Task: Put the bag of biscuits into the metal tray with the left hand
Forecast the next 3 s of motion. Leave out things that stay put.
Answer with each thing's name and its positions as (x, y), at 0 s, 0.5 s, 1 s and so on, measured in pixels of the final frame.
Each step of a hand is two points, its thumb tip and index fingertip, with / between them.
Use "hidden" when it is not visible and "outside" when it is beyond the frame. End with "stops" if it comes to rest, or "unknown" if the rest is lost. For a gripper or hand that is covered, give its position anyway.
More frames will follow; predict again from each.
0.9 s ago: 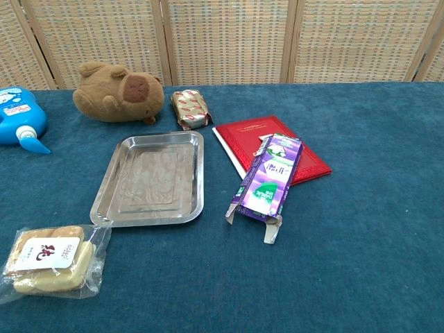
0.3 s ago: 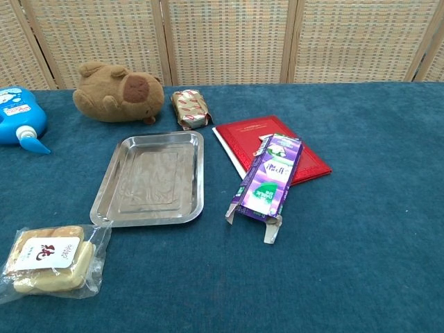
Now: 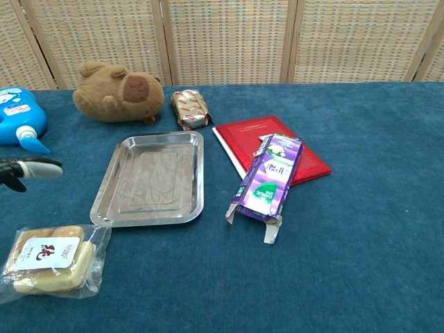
clear bag of biscuits: (54, 262) (54, 262) (33, 234) (105, 190) (151, 166) (157, 171) (157, 171)
left robot hand: (0, 253)/(62, 172) (18, 305)/(95, 222) (28, 258)/(60, 211) (100, 203)/(124, 165) (132, 157)/(152, 107) (114, 135)/(137, 62) outside

